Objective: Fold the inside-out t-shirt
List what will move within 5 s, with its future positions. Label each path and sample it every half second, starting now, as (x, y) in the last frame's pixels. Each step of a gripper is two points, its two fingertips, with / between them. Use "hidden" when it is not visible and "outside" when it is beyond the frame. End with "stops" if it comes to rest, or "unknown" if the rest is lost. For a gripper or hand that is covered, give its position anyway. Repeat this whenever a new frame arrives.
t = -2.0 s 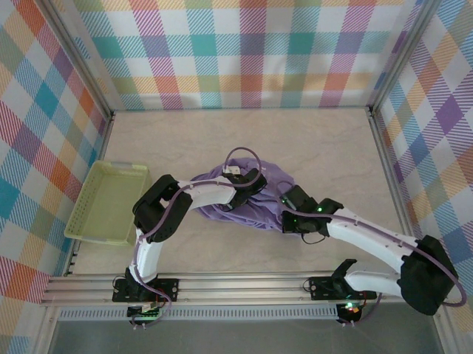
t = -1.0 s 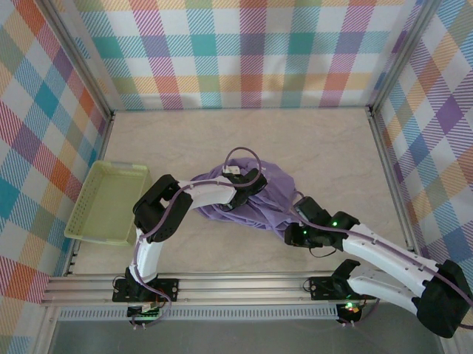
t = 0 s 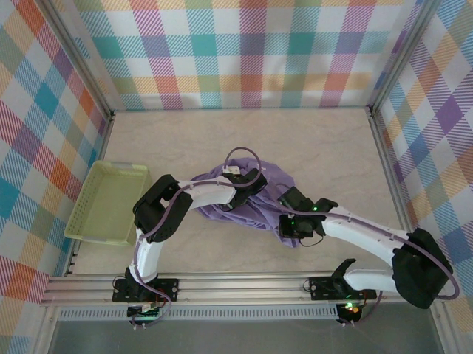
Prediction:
purple t-shirt: (250, 197) (250, 197) (250, 197) (250, 197) (250, 196) (248, 195) (245, 195) (251, 195) (253, 196) (258, 184) (254, 157)
robot's left gripper: (225, 194)/(230, 194) (224, 194)/(230, 194) (224, 194)/(230, 194) (224, 194)/(230, 194) (224, 193)/(231, 193) (223, 194)/(231, 194) (208, 194)/(228, 195) (189, 194)/(209, 192) (210, 197)/(219, 196) (218, 141)/(218, 141) (199, 164)/(199, 164)
robot's right gripper: (283, 232)/(288, 232) (285, 233)/(295, 233) (285, 236)/(289, 236) (284, 242)/(288, 242) (286, 246)/(287, 246) (279, 222)/(280, 222) (270, 205)/(271, 205) (313, 199)/(314, 199) (317, 204)/(318, 204) (344, 149)/(345, 149) (332, 164)/(333, 164)

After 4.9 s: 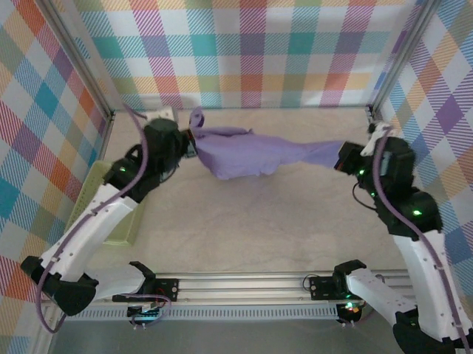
purple t-shirt: (255, 153) (249, 176) (254, 182) (265, 176) (274, 178) (273, 196) stops
robot's left gripper: (191, 135)/(191, 135) (200, 219)/(212, 218) (173, 209)/(189, 202) (185, 173)/(186, 172) (178, 146)/(179, 146) (188, 157)/(203, 155) (202, 215)/(217, 211) (218, 217)/(228, 212) (222, 222)/(230, 217) (223, 216)/(231, 212) (224, 218)/(230, 214)
robot's right gripper: (345, 143)/(345, 144) (329, 202)/(329, 203) (331, 198)/(332, 198) (350, 169)/(351, 169) (382, 144)/(382, 144) (343, 145)/(344, 145) (342, 147)/(342, 148) (341, 149)/(341, 149) stops

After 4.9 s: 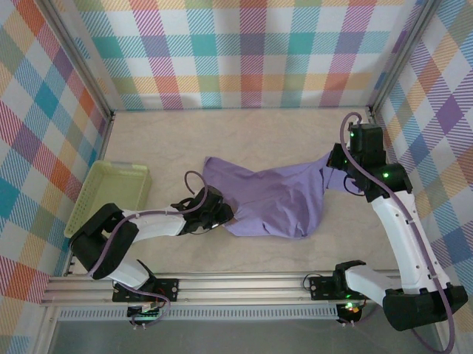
purple t-shirt: (271, 195) (278, 191) (285, 186) (280, 185) (272, 185) (264, 186) (256, 192) (256, 198) (257, 197) (257, 195) (256, 193)
robot's left gripper: (223, 218)/(231, 214) (225, 213)/(227, 212) (221, 192)/(221, 191) (151, 107)/(151, 106) (153, 116)/(154, 116) (148, 109)/(148, 109) (185, 119)/(195, 115) (203, 182)/(229, 185) (240, 224)/(258, 233) (240, 224)/(242, 224) (235, 224)/(236, 224)
robot's right gripper: (339, 151)/(340, 151) (339, 151)/(340, 151) (355, 150)/(355, 150) (407, 116)/(408, 116) (393, 117)/(393, 118) (404, 108)/(405, 108) (337, 108)/(343, 110) (316, 166)/(332, 174) (299, 204)/(308, 209) (303, 203)/(311, 208) (303, 207)/(303, 207)

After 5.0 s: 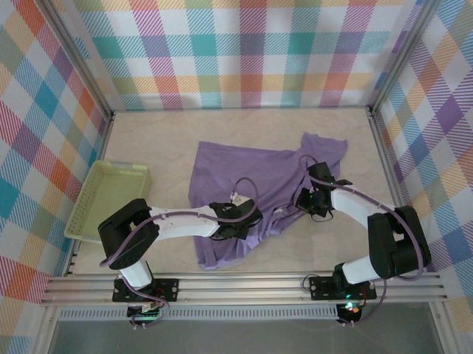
robot's left gripper: (235, 224)/(236, 224) (215, 206)/(216, 207) (203, 208)/(217, 210) (208, 221)/(226, 228) (200, 217)/(201, 218) (182, 209)/(182, 209) (184, 208)/(189, 208) (228, 195)/(248, 205) (239, 193)/(256, 200) (247, 196)/(256, 200) (250, 188)/(250, 188)
robot's right gripper: (302, 207)/(303, 207) (323, 184)/(324, 184) (283, 200)/(298, 202) (268, 217)/(278, 217) (307, 198)/(307, 198) (334, 192)/(334, 192) (330, 201)/(331, 201) (319, 169)/(320, 169) (288, 194)/(305, 198) (281, 212)/(288, 214) (291, 235)/(292, 235)

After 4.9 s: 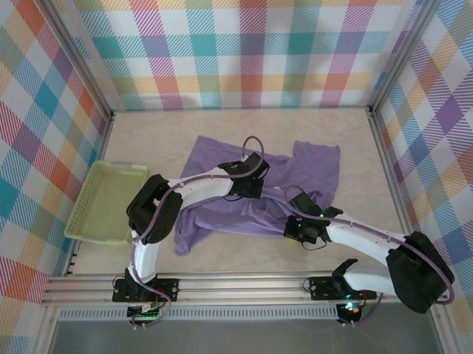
robot's left gripper: (251, 189)/(251, 190) (242, 187)/(251, 188) (242, 210)/(254, 211) (236, 217)/(247, 217) (237, 213)/(250, 214) (256, 206)/(272, 208) (255, 213)/(266, 214) (243, 214)/(254, 215) (249, 206)/(263, 208) (262, 210)/(279, 212) (256, 217)/(273, 220)
robot's right gripper: (290, 233)/(291, 233) (292, 231)/(302, 235) (276, 209)/(285, 211) (272, 210)/(276, 210) (279, 196)/(280, 196) (278, 198)/(278, 198) (282, 199)/(283, 199) (288, 195)/(288, 195) (284, 193)/(285, 193) (284, 196)/(285, 196) (290, 196)/(291, 196)

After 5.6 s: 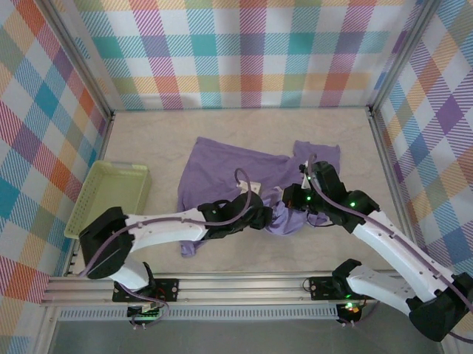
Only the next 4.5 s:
robot's left gripper: (253, 208)/(268, 212) (267, 211)/(273, 213) (271, 212)/(279, 215) (273, 212)/(276, 213) (272, 212)/(273, 212) (274, 203)/(275, 203) (265, 200)/(266, 200) (252, 203)/(252, 203) (231, 201)/(232, 201) (230, 202)/(233, 202)
robot's right gripper: (284, 195)/(284, 195) (279, 195)/(280, 195) (280, 196)/(281, 197) (281, 197)/(281, 197) (284, 197)/(284, 197) (283, 192)/(292, 194) (278, 213)/(285, 213) (279, 210)/(279, 210) (281, 213)/(281, 213) (276, 194)/(277, 194)

